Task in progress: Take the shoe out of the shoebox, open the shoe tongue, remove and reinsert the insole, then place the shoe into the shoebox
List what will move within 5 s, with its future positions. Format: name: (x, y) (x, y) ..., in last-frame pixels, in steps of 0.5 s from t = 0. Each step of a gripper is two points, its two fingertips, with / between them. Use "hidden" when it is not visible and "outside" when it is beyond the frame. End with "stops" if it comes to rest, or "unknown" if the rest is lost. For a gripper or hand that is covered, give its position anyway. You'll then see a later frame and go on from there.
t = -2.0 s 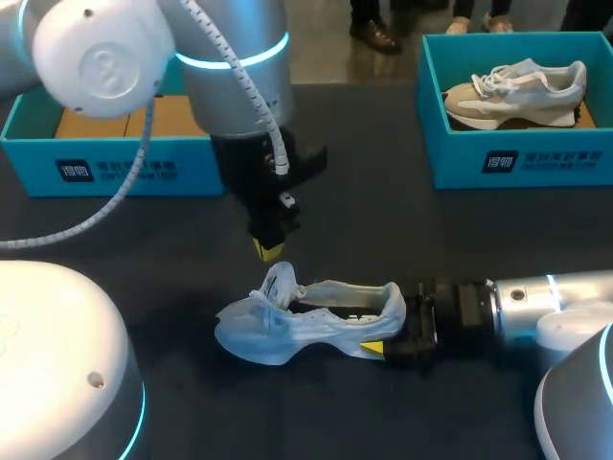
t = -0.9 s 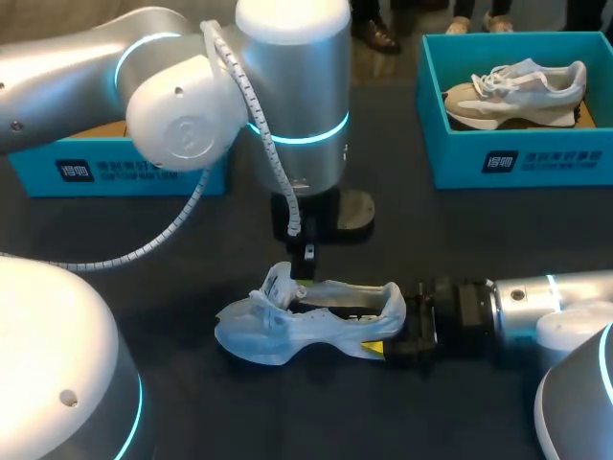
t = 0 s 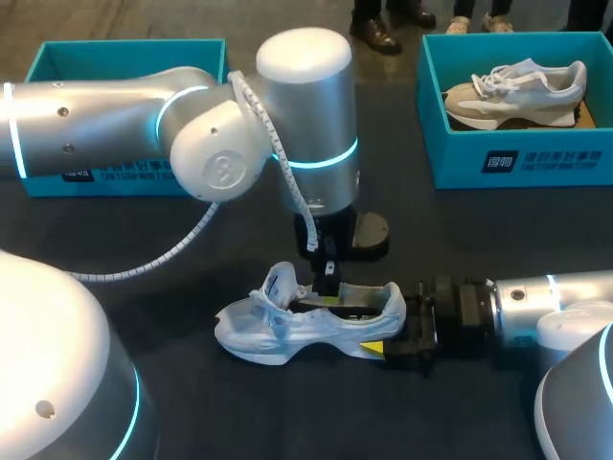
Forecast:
robot's left gripper: (331, 300)/(331, 301) (325, 321)/(325, 321) (324, 331)/(324, 332) (325, 329)/(323, 340) (328, 324)/(326, 341) (327, 314)/(326, 334) (328, 308)/(327, 317) (329, 311)/(329, 313) (319, 304)/(318, 306) (320, 310)/(320, 312) (325, 303)/(324, 306)

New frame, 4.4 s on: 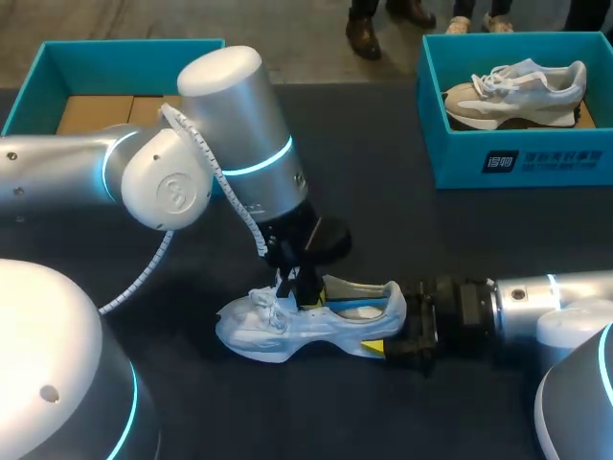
blue and black insole: (315, 310) (315, 310) (316, 310) (316, 310) (316, 310) (316, 310) (318, 310) (324, 307) (333, 293) (350, 269) (357, 260)
robot's left gripper: (318, 310)/(318, 312) (323, 305)/(323, 307) (335, 284)/(331, 307) (343, 288)/(338, 315) (348, 285)/(345, 312) (353, 286)/(350, 312) (361, 290)/(360, 306) (370, 294)/(370, 297) (377, 276)/(377, 279) (394, 246)/(393, 249) (402, 234)/(402, 238)

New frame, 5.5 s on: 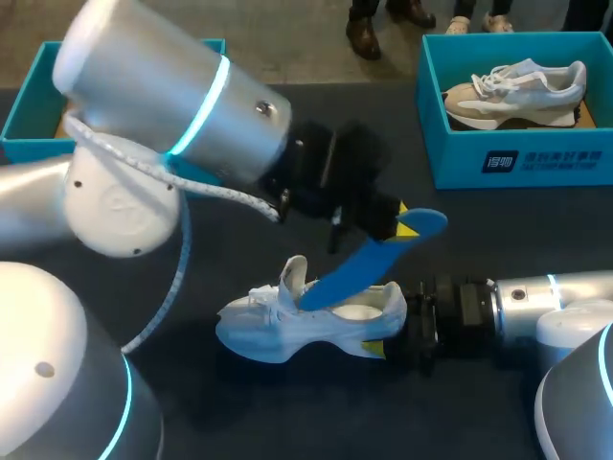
blue and black insole: (370, 262) (361, 253) (353, 245) (355, 232) (360, 218) (364, 194) (343, 176) (326, 185) (314, 191) stops
robot's left gripper: (413, 233)/(413, 236) (393, 215)/(392, 218) (375, 202)/(374, 205) (373, 178)/(371, 181) (369, 166)/(367, 169) (364, 132)/(362, 135) (345, 107)/(343, 109) (329, 113)/(328, 115) (312, 122)/(311, 124) stops
robot's right gripper: (362, 344)/(363, 305) (362, 344)/(363, 305) (362, 344)/(363, 305) (362, 344)/(363, 305) (362, 344)/(363, 305) (362, 344)/(363, 305) (362, 344)/(363, 305) (362, 344)/(363, 305) (362, 344)/(363, 305) (362, 345)/(363, 305) (378, 348)/(378, 302)

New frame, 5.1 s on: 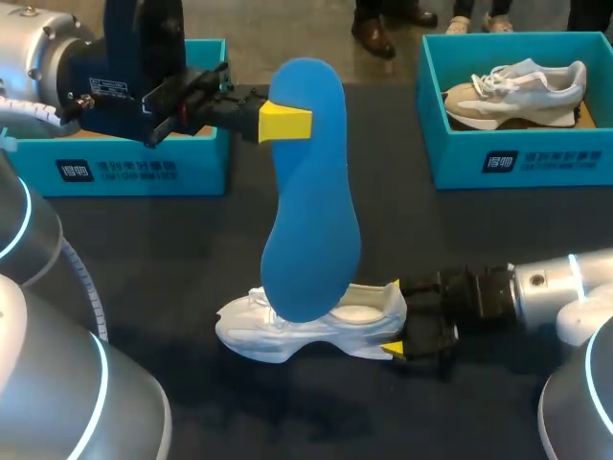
robot's right gripper: (382, 346)/(381, 299) (393, 331)/(389, 284) (390, 325)/(389, 277) (385, 324)/(383, 276) (382, 319)/(377, 272) (382, 320)/(379, 272) (370, 308)/(364, 261) (350, 308)/(344, 262) (341, 312)/(339, 266) (337, 300)/(336, 284) (337, 296)/(337, 294)

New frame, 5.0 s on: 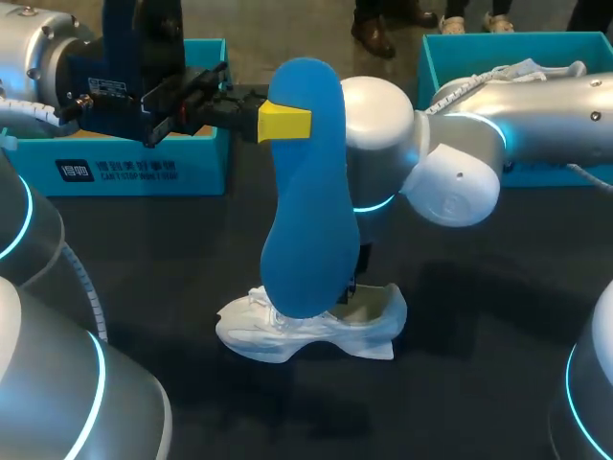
white sneaker: (311, 320) (315, 306) (325, 300) (340, 304) (350, 307) (356, 316) stops
robot's right gripper: (337, 296)/(337, 294) (345, 289)/(345, 288) (352, 292)/(354, 291) (365, 312)/(367, 311) (371, 310)/(373, 310) (376, 321)/(378, 321) (376, 328)/(380, 328) (357, 316)/(396, 312) (376, 303)/(424, 298) (384, 268)/(428, 271) (423, 243)/(451, 255)

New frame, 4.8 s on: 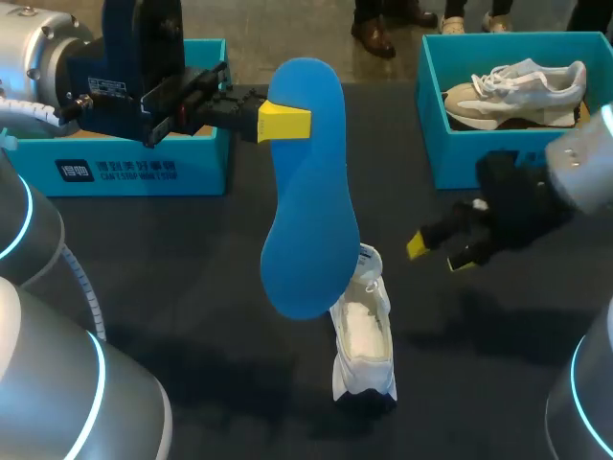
blue and black insole: (310, 192) (310, 191) (310, 190) (309, 190) (289, 129) (282, 107) (276, 111) (280, 116) (281, 124) (276, 144) (277, 168)
robot's left gripper: (310, 122)/(308, 124) (310, 122)/(308, 124) (310, 122)/(308, 124) (309, 119)/(308, 122) (277, 76)/(276, 79) (271, 75)/(270, 79) (267, 86)/(266, 91) (274, 114)/(273, 117) (281, 141)/(281, 143) (275, 160)/(275, 162) (274, 193)/(274, 194)
robot's right gripper: (411, 255)/(448, 265) (429, 243)/(454, 256) (428, 213)/(441, 245) (424, 200)/(433, 239) stops

